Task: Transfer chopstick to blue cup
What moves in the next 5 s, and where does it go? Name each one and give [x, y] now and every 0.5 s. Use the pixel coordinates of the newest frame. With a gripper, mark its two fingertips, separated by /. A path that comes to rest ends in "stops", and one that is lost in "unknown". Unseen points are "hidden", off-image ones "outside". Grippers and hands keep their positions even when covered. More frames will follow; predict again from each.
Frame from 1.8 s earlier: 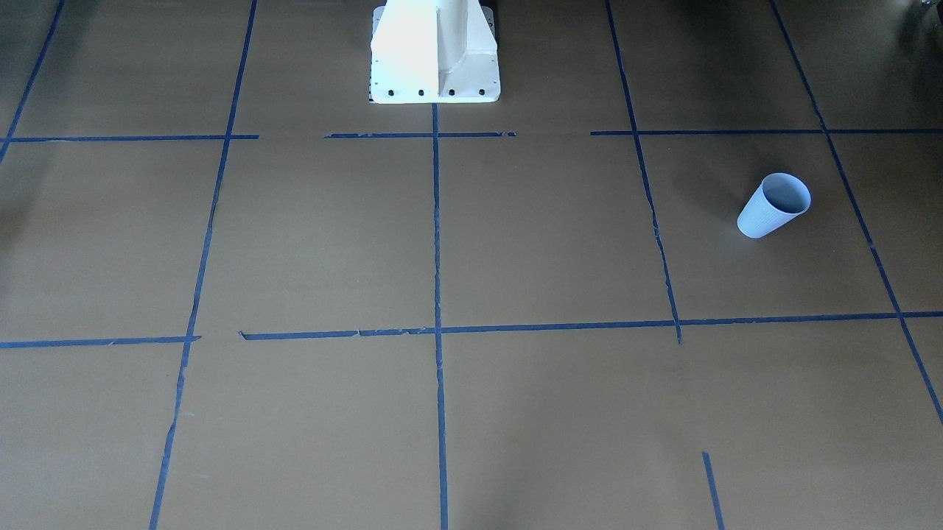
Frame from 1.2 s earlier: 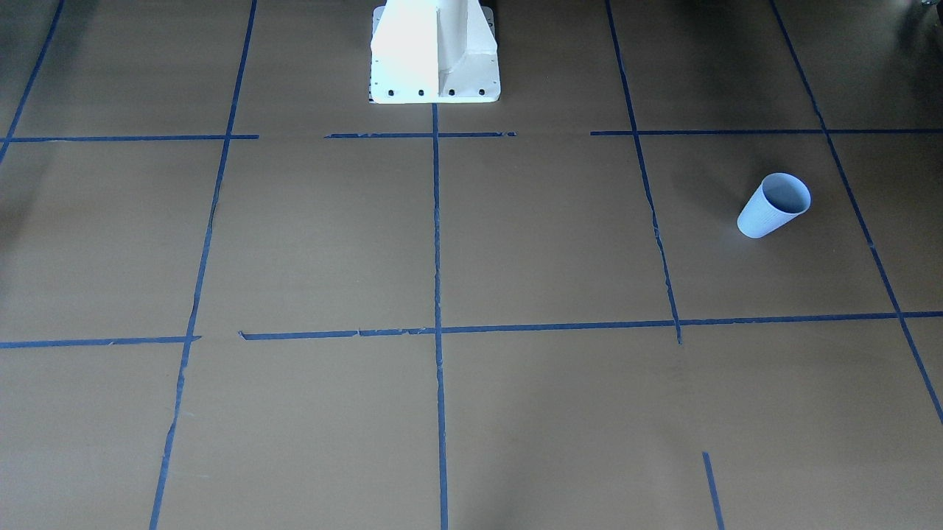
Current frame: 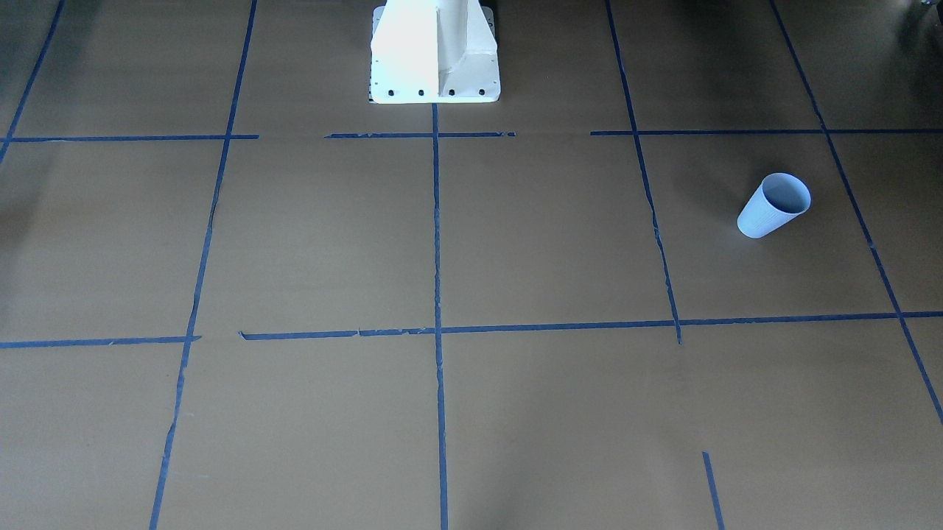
blue cup: [774, 205] [774, 205] [774, 205] [774, 205] [773, 202] [771, 197] [743, 191] [626, 184] [499, 183] [462, 199] [439, 209]
robot's left gripper: outside [924, 163]/[871, 165] [865, 176]/[817, 179] [843, 192]/[798, 197] [823, 193]/[778, 196] [805, 198]/[786, 199] [788, 184]/[786, 185] [724, 169]/[722, 170] [519, 175]/[517, 175] [465, 193]/[463, 194] [461, 200]/[458, 200]

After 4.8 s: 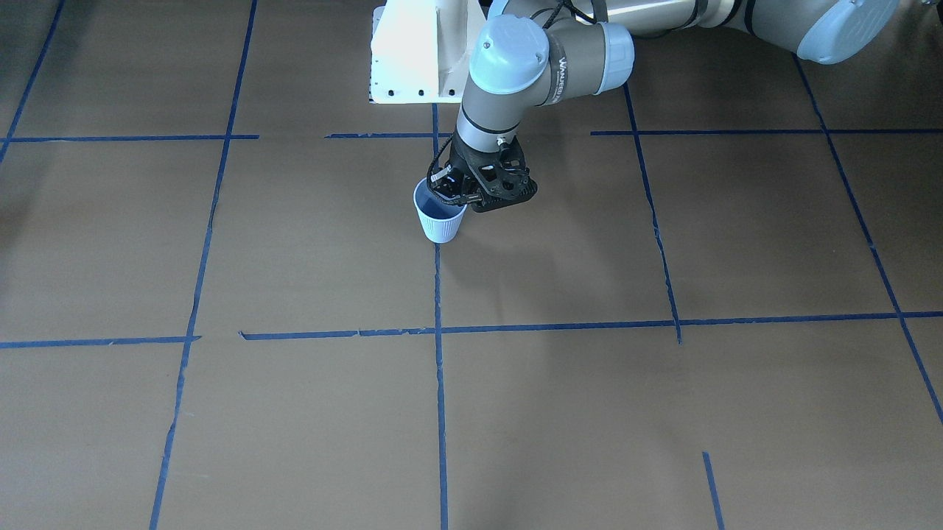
robot's left gripper: [462, 200]/[460, 201] [459, 197]/[456, 198] [471, 199]/[445, 204] [512, 181]/[462, 192] [598, 130]/[546, 140] [645, 118]/[590, 127] stops

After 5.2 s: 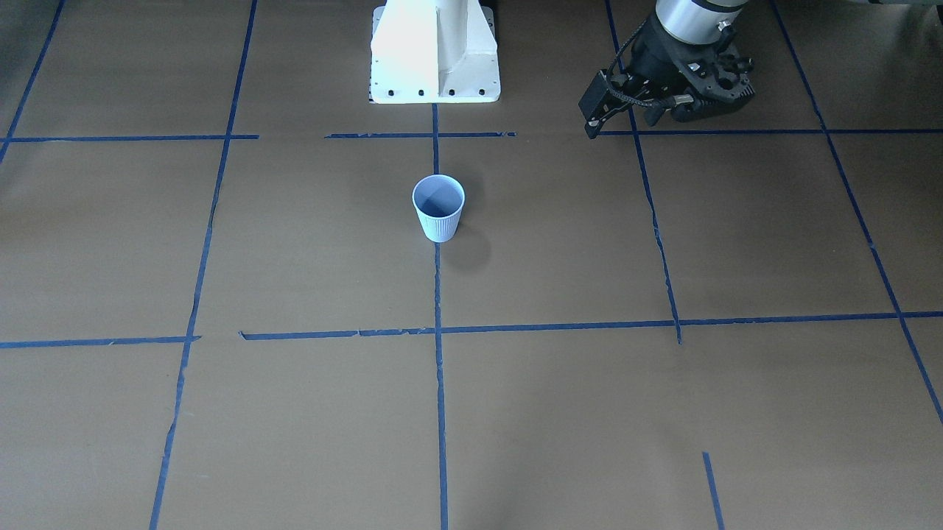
pink chopstick: hidden hidden hidden hidden hidden hidden hidden [350, 176] [388, 171] [427, 167] [438, 178]
robot's left gripper: [645, 123]/[590, 134] [645, 122]/[590, 133] [644, 121]/[590, 132] [643, 121]/[589, 132] [646, 123]/[591, 133] [682, 139]/[625, 145] [775, 167]/[713, 169] [877, 189]/[810, 188] [920, 199]/[851, 197] stops
robot's right gripper: outside outside outside outside outside outside [192, 189]/[183, 190] [370, 170]/[362, 172] [437, 158]/[430, 159] [443, 155]/[436, 157] [455, 150]/[426, 156]

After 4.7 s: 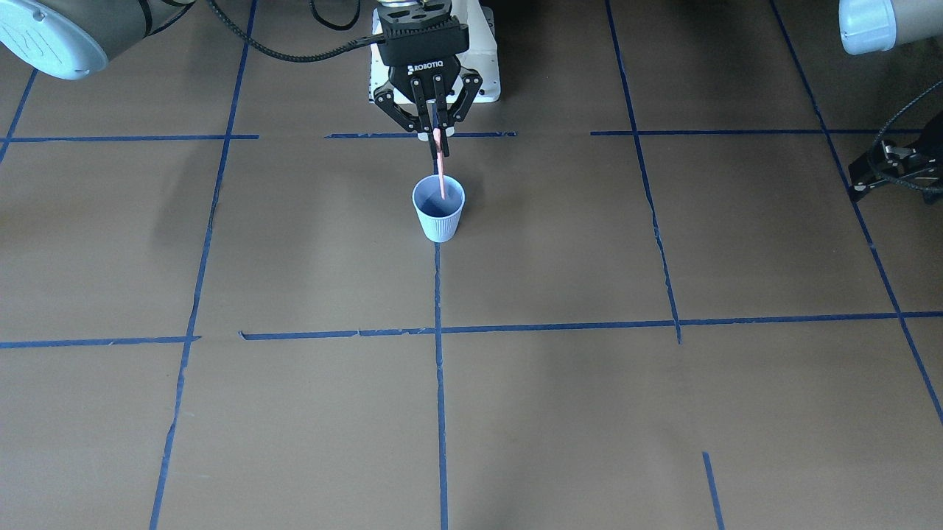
pink chopstick: [441, 165] [437, 185] [433, 205] [432, 215] stops
robot's left gripper: [920, 198]/[852, 195] [918, 197]/[850, 194] [935, 197]/[866, 194] outside outside outside outside outside outside outside outside
robot's right gripper: [442, 156]/[435, 157] [463, 143]/[419, 153] [437, 128]/[368, 141] [231, 168]/[150, 185] outside outside outside outside outside stops

